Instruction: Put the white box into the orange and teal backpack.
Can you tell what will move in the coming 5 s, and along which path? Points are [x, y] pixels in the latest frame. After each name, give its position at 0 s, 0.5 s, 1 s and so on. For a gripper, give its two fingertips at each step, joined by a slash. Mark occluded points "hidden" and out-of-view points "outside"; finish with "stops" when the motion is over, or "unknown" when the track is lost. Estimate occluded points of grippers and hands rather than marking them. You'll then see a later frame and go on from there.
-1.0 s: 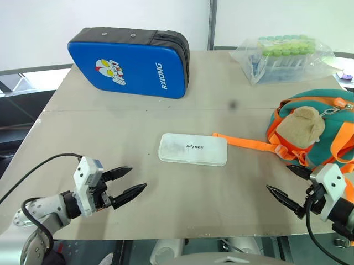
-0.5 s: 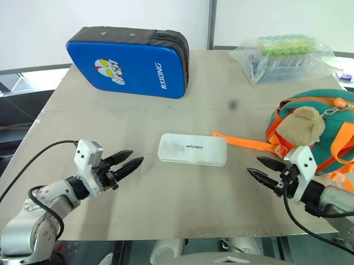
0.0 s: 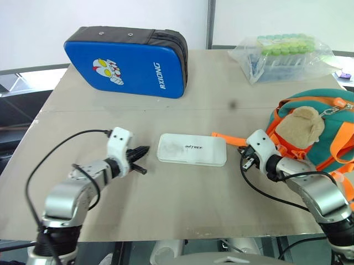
white plastic box: [192, 149] [199, 161] [198, 160] [188, 160] [186, 149] [186, 136] [190, 127] [186, 116] [183, 108] [179, 100] [183, 99]
orange and teal backpack: [320, 131] [318, 129] [316, 125] [315, 126] [316, 126] [315, 124] [314, 121] [304, 117] [284, 116] [264, 115] [254, 115]
beige plush zipper charm: [301, 127] [298, 126] [294, 120] [291, 120] [293, 120] [292, 115] [292, 107] [279, 101] [257, 107] [235, 113] [225, 115]
left gripper: [148, 146]/[150, 147] [162, 172]/[164, 174] [152, 164]/[155, 162] [174, 162]/[180, 157] [171, 151]/[175, 148] [170, 138]/[174, 135] [174, 129]/[177, 127] [171, 118]/[174, 117] [166, 108]/[171, 111] [162, 99]/[167, 106] [171, 95]/[177, 106]
right gripper: [238, 148]/[237, 150] [233, 152]/[232, 154] [235, 147]/[233, 150] [221, 146]/[220, 149] [241, 141]/[236, 149] [266, 135]/[258, 147] [292, 125]/[288, 131] [293, 117]/[290, 120] [275, 123]/[272, 126] [257, 128]/[253, 133] [248, 130]/[245, 133]

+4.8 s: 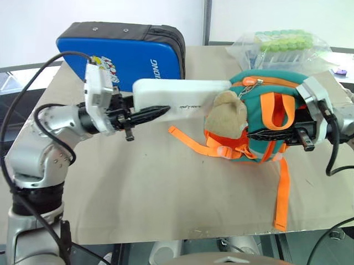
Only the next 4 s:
orange and teal backpack: [257, 115] [250, 114] [242, 112] [245, 111] [244, 108] [242, 98] [244, 95] [242, 100] [241, 103]
beige plush zipper charm: [226, 115] [223, 116] [220, 116] [222, 116] [214, 107] [190, 122] [183, 136] [185, 139] [186, 140]
left gripper: [164, 97]/[170, 107] [181, 92]/[188, 105] [197, 88]/[205, 102] [204, 107]/[208, 108] [203, 106]/[206, 105] [179, 122]/[181, 121] [167, 138]/[172, 140] [155, 146]/[167, 158] [143, 155]/[159, 170]
right gripper: [250, 131]/[247, 136] [245, 127]/[242, 130] [240, 122]/[238, 124] [241, 120]/[239, 122] [242, 108]/[240, 110] [255, 80]/[253, 81] [275, 84]/[269, 90] [295, 126]/[282, 144] [310, 149]/[293, 171]

